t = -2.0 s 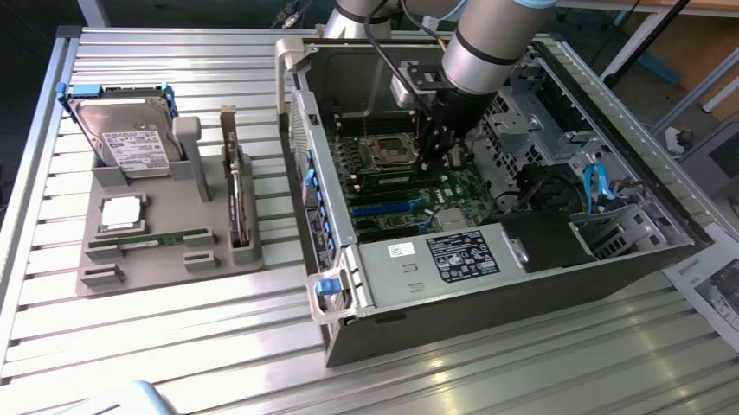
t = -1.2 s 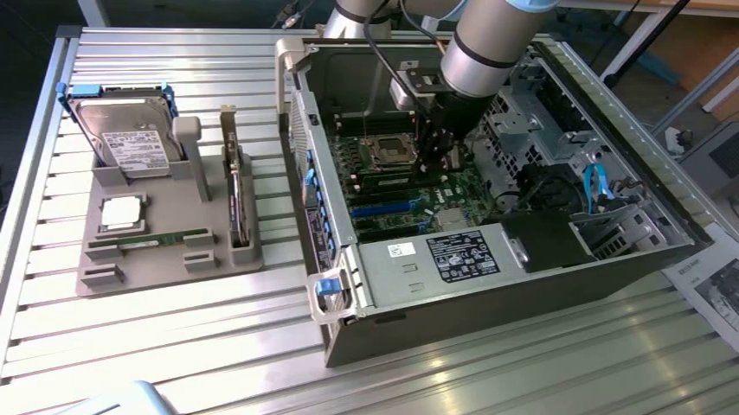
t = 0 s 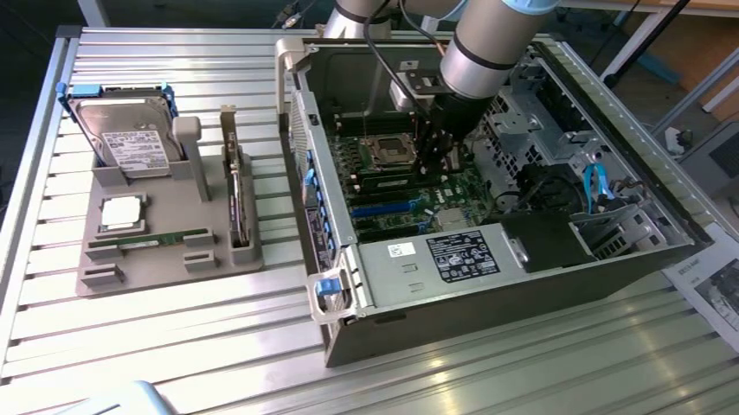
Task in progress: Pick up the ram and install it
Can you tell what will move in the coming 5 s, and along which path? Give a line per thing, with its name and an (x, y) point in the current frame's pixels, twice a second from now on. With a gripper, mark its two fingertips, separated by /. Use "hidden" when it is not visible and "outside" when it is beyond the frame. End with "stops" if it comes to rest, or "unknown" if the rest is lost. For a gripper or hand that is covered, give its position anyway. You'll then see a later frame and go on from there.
black robot gripper: (420, 179)/(419, 174) (420, 179)/(419, 174) (420, 179)/(419, 174) (423, 172)/(422, 168) (427, 164)/(426, 159) (430, 154)/(429, 150) (434, 145)/(433, 140) (438, 135)/(436, 130) stops

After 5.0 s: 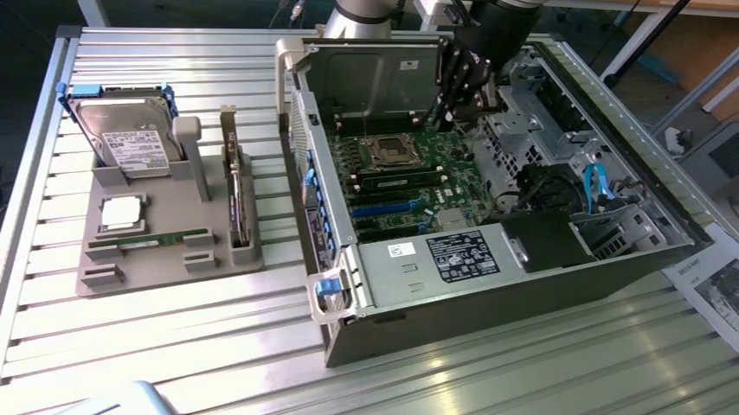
black robot gripper: (440, 131)/(439, 127) (440, 131)/(439, 127) (440, 131)/(439, 127) (440, 131)/(439, 127) (441, 131)/(440, 127) (443, 131)/(442, 127) (451, 130)/(450, 125) (458, 129)/(456, 124) (461, 129)/(460, 124) stops

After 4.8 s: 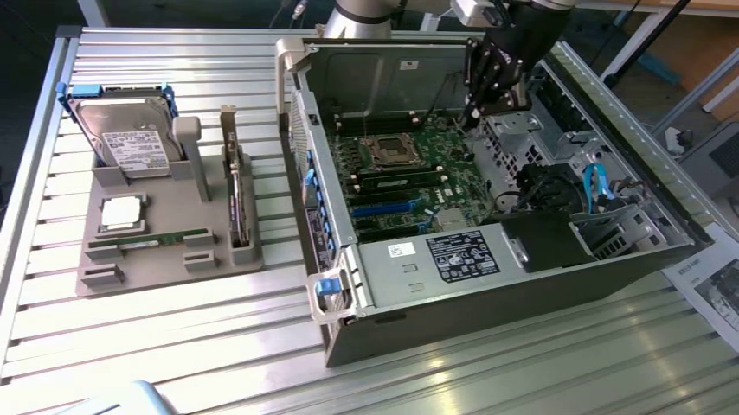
black robot gripper: (468, 129)/(466, 124) (465, 135)/(464, 130) (462, 141)/(461, 136) (459, 146)/(458, 141) (456, 152)/(455, 147) (453, 157)/(452, 152) (450, 163)/(449, 158) (446, 168)/(445, 164) stops

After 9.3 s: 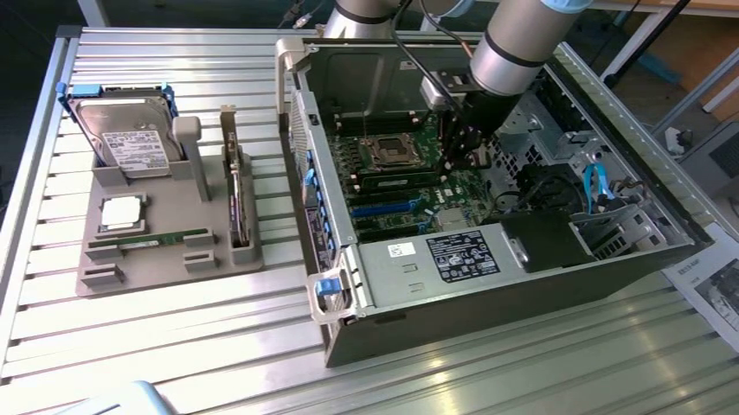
black robot gripper: (443, 175)/(442, 171) (444, 173)/(443, 169) (445, 172)/(444, 167) (446, 170)/(445, 165) (447, 168)/(445, 163) (447, 167)/(446, 162) (448, 166)/(447, 162) (445, 166)/(444, 162) (436, 167)/(435, 162) (428, 167)/(427, 162) (421, 168)/(420, 163)

